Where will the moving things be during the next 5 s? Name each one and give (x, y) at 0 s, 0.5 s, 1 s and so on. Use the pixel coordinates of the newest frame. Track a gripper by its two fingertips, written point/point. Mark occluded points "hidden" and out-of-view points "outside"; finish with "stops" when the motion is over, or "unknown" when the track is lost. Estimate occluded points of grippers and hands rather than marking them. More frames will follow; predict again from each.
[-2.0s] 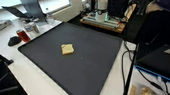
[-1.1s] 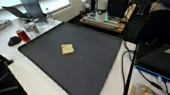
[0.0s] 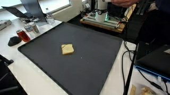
white plastic dough scraper: (108, 0) (106, 1) (107, 1) hidden hidden hidden hidden (66, 18) (60, 29) (60, 39) (63, 47)
gripper: outside outside outside outside outside outside outside (73, 16)/(73, 16) (63, 29)/(63, 29) (66, 39)/(66, 39) (68, 46)/(68, 46)

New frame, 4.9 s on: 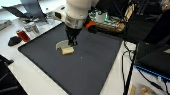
white plastic dough scraper: (65, 45) (59, 50) (56, 49) (55, 48) (57, 45) (59, 43) (60, 40) (56, 34) (53, 29) (51, 34) (53, 39)
gripper: (69, 44)/(69, 44) (64, 49)/(64, 50) (60, 48)/(60, 49) (59, 48)/(59, 49) (61, 47)/(61, 47) (62, 43)/(62, 43) (66, 40)/(66, 40) (64, 35)/(65, 36) (57, 28)/(57, 28) (54, 31)/(55, 31) (56, 36)/(56, 36)

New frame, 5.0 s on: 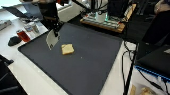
white plastic dough scraper: (53, 39) (50, 42) (57, 43) (64, 44) (66, 45) (67, 46) (67, 46) (66, 47) (65, 48) (66, 48) (67, 49)
gripper: (56, 36)/(56, 36) (52, 40)/(52, 40) (58, 40)/(58, 40) (64, 42)/(65, 42) (66, 42)/(66, 42) (67, 43)/(67, 43) (66, 45)/(66, 44) (65, 45)/(65, 45) (65, 45)/(65, 45) (65, 45)/(65, 45) (66, 46)/(66, 46)

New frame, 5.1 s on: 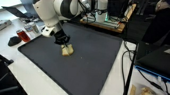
white plastic dough scraper: (67, 49) (67, 50) (67, 50) (67, 50) (67, 50) (67, 50) (66, 50) (68, 48) (71, 44) (74, 41) (70, 39)
gripper: (66, 46)/(67, 46) (66, 47)/(67, 47) (66, 47)/(67, 47) (66, 47)/(66, 47) (67, 47)/(67, 47) (68, 47)/(68, 47) (67, 47)/(67, 47) (65, 46)/(65, 46) (68, 44)/(68, 44) (75, 40)/(76, 40) (73, 39)/(73, 39)

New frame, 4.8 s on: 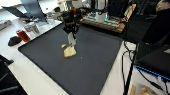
white plastic dough scraper: (72, 39) (67, 40) (68, 40) (69, 39) (70, 39) (71, 40) (70, 44) (64, 49) (59, 52) stops
gripper: (74, 39)/(75, 39) (71, 39)/(71, 39) (72, 39)/(72, 39) (72, 39)/(73, 39) (74, 37)/(75, 37) (75, 39)/(76, 39) (76, 42)/(76, 43) (69, 45)/(69, 46) (62, 49)/(62, 50) (57, 52)/(58, 52) (62, 48)/(62, 48)

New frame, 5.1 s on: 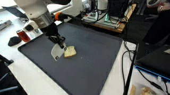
white plastic dough scraper: (58, 51) (57, 49) (54, 47) (58, 42) (63, 36) (69, 30) (71, 25) (73, 29) (72, 37) (70, 44) (70, 47)
gripper: (62, 47)/(62, 47) (61, 46)/(62, 46) (59, 45)/(59, 45) (61, 42)/(61, 42) (67, 36)/(68, 36) (73, 31)/(73, 31) (74, 25)/(75, 25) (77, 27)/(77, 27) (75, 35)/(75, 36) (73, 43)/(73, 43) (73, 46)/(73, 46)

